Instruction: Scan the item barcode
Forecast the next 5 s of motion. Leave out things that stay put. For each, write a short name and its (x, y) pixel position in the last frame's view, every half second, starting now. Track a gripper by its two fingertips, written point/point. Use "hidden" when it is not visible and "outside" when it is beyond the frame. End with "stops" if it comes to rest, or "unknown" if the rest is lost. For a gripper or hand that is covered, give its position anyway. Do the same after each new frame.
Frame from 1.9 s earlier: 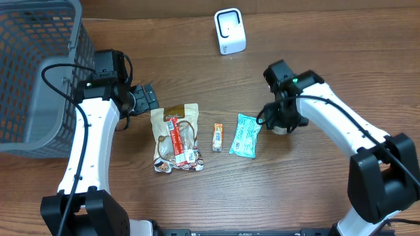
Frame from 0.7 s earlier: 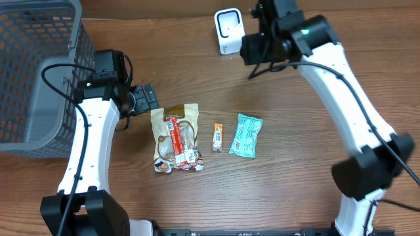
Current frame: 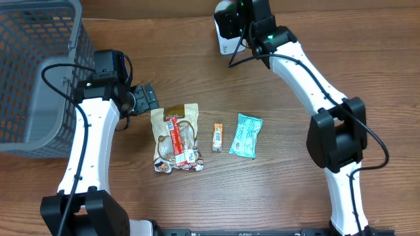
green-lidded jar: (225, 10) (225, 7) (226, 5) (230, 3) (233, 3) hidden hidden hidden (342, 115) stops
robot's right gripper: (217, 19)/(235, 15) (213, 7)/(231, 3) (219, 12)/(236, 10) (221, 10)/(238, 8) (220, 7)/(237, 6) outside (317, 85)/(338, 90) (329, 112)/(349, 119) (324, 115)/(355, 127) (324, 78)/(357, 92) (275, 99)/(305, 107)

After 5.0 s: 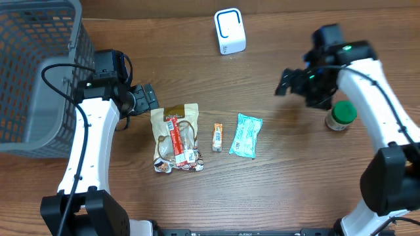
teal packet: (246, 136) (246, 136) (246, 136) (248, 135) (263, 130) (272, 127) (272, 127) (272, 127) (271, 127) (275, 120) (282, 95)
robot's right gripper: (275, 99)/(305, 107) (231, 126)/(256, 126) (240, 123)/(260, 123) (249, 132)/(268, 131) (278, 127)/(297, 129) (277, 118)/(298, 119) (275, 121)/(295, 122) (270, 125)/(288, 126) (271, 125)/(284, 126) (283, 123)/(284, 123) (292, 90)/(293, 89)

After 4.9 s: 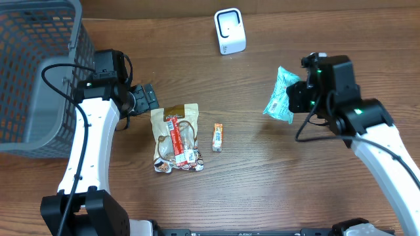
teal packet: (283, 95) (280, 94) (284, 65) (288, 46) (290, 75) (285, 85) (274, 90) (265, 94) (260, 95) (258, 93) (257, 92)
robot's left gripper: (121, 114)/(152, 101) (121, 114)/(152, 101) (121, 114)/(152, 101) (121, 114)/(152, 101) (121, 114)/(152, 101) (143, 109)/(170, 96) (228, 100)/(234, 109) (250, 95)/(253, 104) (249, 95)/(252, 99) (249, 102)/(250, 103) (249, 100)/(249, 100)
robot's right gripper: (291, 92)/(292, 92) (287, 91)/(287, 91) (285, 90)/(286, 90) (305, 20)/(305, 20) (302, 77)/(303, 78) (300, 88)/(301, 88) (284, 88)/(284, 88) (274, 91)/(274, 91) (267, 92)/(267, 92) (267, 89)/(267, 89) (261, 85)/(272, 87)

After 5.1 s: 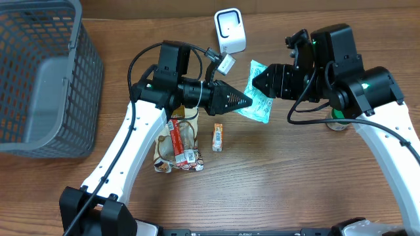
teal packet: (257, 92) (261, 96) (261, 96) (261, 96) (263, 97) (263, 97) (268, 93) (270, 79) (270, 68) hidden hidden
robot's left gripper: (250, 101)/(250, 101) (250, 105)/(250, 105) (250, 105)/(250, 105) (250, 103)/(250, 103) (254, 106)/(254, 106) (243, 93)/(243, 95) (194, 78)/(210, 78) (130, 80)/(163, 75) (125, 81)/(158, 75) stops
robot's right gripper: (257, 85)/(274, 86) (271, 77)/(283, 79) (272, 82)/(277, 82) (272, 85)/(277, 86) (269, 88)/(270, 88) (269, 87)/(270, 87) (271, 85)/(273, 85) (280, 76)/(282, 76) (281, 34)/(283, 34) (250, 6)/(252, 5) (231, 14)/(233, 12)

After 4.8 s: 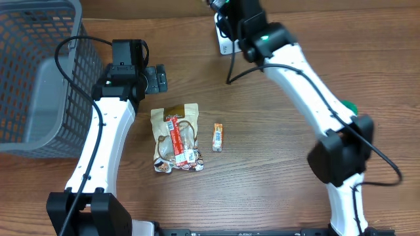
teal packet: hidden hidden hidden (230, 16) (231, 25) (243, 45) (262, 72) (276, 95) (282, 111) (289, 127) (289, 127)
robot's right gripper: (232, 10)/(234, 9) (232, 10)/(234, 9) (232, 4)/(234, 3) (229, 18)/(230, 17) (224, 26)/(225, 25) (227, 27)/(228, 26) (244, 42)/(246, 41) (284, 98)/(285, 97) (284, 119)/(287, 117) (280, 116)/(299, 109) (276, 121)/(291, 116)

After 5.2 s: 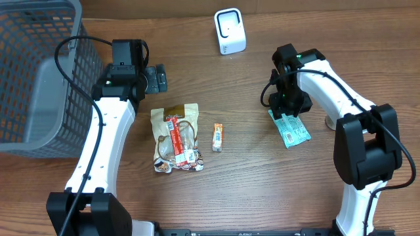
teal packet: (289, 127) (289, 126) (291, 127) (292, 129) (300, 128) (309, 126) (313, 125) (316, 124) stops
robot's right gripper: (276, 121)/(291, 116) (274, 118)/(289, 113) (275, 123)/(292, 117) (269, 123)/(281, 121) (272, 136)/(281, 134) (284, 136)/(294, 133) (291, 133)/(303, 130) (278, 131)/(289, 130) (245, 132)/(255, 133) (221, 130)/(235, 131) (213, 132)/(228, 132)

